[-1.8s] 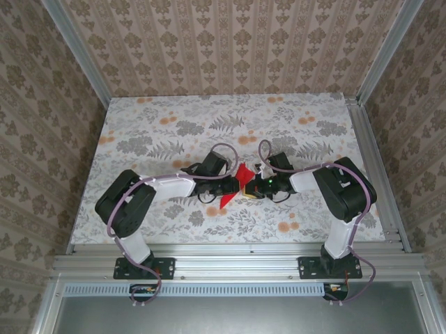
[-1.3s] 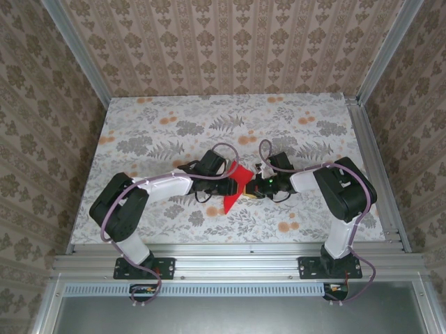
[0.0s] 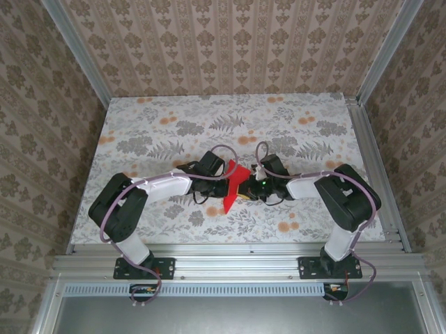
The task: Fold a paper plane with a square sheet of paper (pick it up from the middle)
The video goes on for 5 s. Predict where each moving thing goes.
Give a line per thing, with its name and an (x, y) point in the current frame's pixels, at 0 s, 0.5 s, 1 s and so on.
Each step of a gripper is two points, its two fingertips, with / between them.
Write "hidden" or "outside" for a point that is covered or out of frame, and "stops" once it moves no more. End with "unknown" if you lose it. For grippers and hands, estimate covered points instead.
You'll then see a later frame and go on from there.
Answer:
robot's left gripper: (225, 192)/(225, 192) (229, 192)/(229, 192) (234, 192)/(235, 192) (230, 191)/(231, 191) (231, 193)/(232, 193) (230, 194)/(233, 195) (232, 194)/(235, 194) (232, 194)/(235, 194) (233, 194)/(236, 195) (232, 195)/(236, 196) (229, 196)/(237, 200)
robot's right gripper: (236, 193)/(238, 194) (237, 193)/(237, 194) (237, 193)/(237, 193) (237, 193)/(237, 193) (237, 193)/(237, 193) (237, 193)/(237, 193) (240, 191)/(240, 192) (242, 180)/(246, 183) (240, 178)/(244, 183) (242, 181)/(243, 183) (245, 184)/(246, 184)

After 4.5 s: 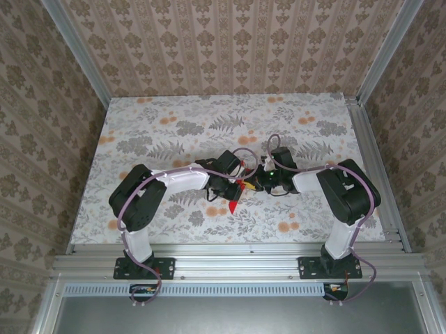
red folded paper: (239, 184) (240, 184) (241, 182) (242, 182) (243, 182) (244, 182) (244, 181) (244, 179) stops
robot's left gripper: (232, 195)/(236, 196) (229, 196)/(237, 200) (225, 202)/(232, 206) (225, 202)/(229, 205) stops

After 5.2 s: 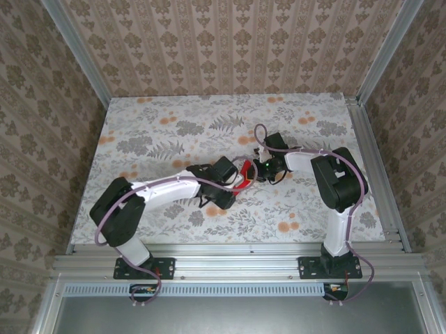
robot's left gripper: (223, 198)/(229, 202) (232, 187)/(235, 188) (236, 190)/(238, 191) (235, 193)/(237, 193) (235, 194)/(236, 194) (235, 194)/(236, 194) (235, 194)/(236, 194) (235, 194)/(236, 194) (235, 194)/(236, 194) (235, 197)/(236, 198) (234, 202)/(236, 203)
robot's right gripper: (247, 179)/(248, 179) (247, 179)/(248, 179) (247, 179)/(248, 179) (247, 179)/(248, 179) (247, 179)/(248, 179) (251, 177)/(256, 179) (246, 179)/(247, 180) (238, 181)/(239, 182) stops

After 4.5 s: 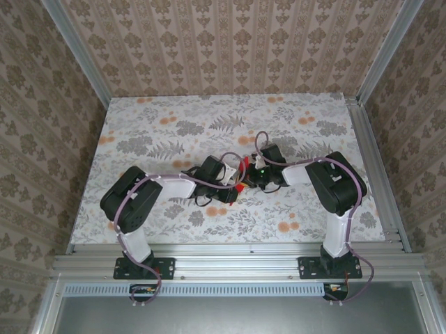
robot's left gripper: (235, 197)/(236, 198) (234, 202)/(236, 203) (231, 210)/(232, 211) (238, 195)/(239, 196) (241, 195)/(242, 195) (240, 196)/(240, 196) (240, 196)/(240, 197) (238, 197)/(239, 197) (238, 197)/(238, 197) (236, 197)/(236, 197) (235, 199)/(235, 199)
robot's right gripper: (239, 181)/(239, 181) (240, 181)/(240, 182) (243, 179)/(243, 180) (244, 179)/(244, 179) (245, 179)/(245, 180) (245, 180)/(247, 181) (240, 179)/(241, 180) (243, 180)/(244, 181) (243, 177)/(245, 178) (248, 170)/(249, 171) (255, 163)/(256, 164)

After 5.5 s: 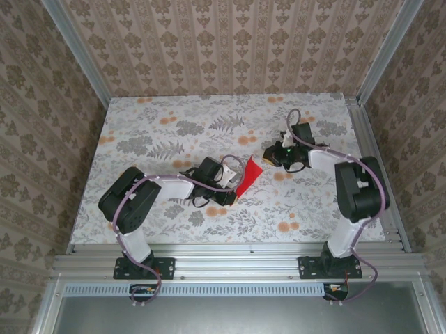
robot's right gripper: (261, 158)/(262, 159) (239, 176)/(240, 176) (241, 174)/(242, 175) (245, 169)/(246, 170) (251, 160)/(252, 161) (256, 158)/(257, 159) (239, 172)/(240, 172) (244, 168)/(245, 169) (252, 162)/(253, 163) (256, 157)/(259, 160) (259, 170)/(266, 174)

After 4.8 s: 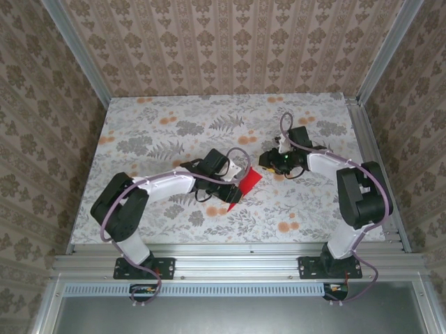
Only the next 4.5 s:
red folded paper: (245, 185) (245, 186) (243, 185) (240, 183) (239, 182) (237, 182) (236, 182) (234, 182) stops
robot's left gripper: (234, 195)/(240, 198) (234, 189)/(241, 193) (235, 193)/(236, 194) (232, 189)/(232, 189) (230, 188)/(230, 188) (229, 189)/(229, 189) (226, 190)/(226, 190) (224, 191)/(224, 191) stops
robot's right gripper: (258, 164)/(263, 167) (260, 177)/(267, 181) (256, 182)/(263, 187) (242, 185)/(249, 190) (237, 189)/(245, 195) (234, 188)/(242, 195) (233, 188)/(241, 195) (230, 190)/(240, 196) (226, 192)/(237, 198) (225, 190)/(234, 196)

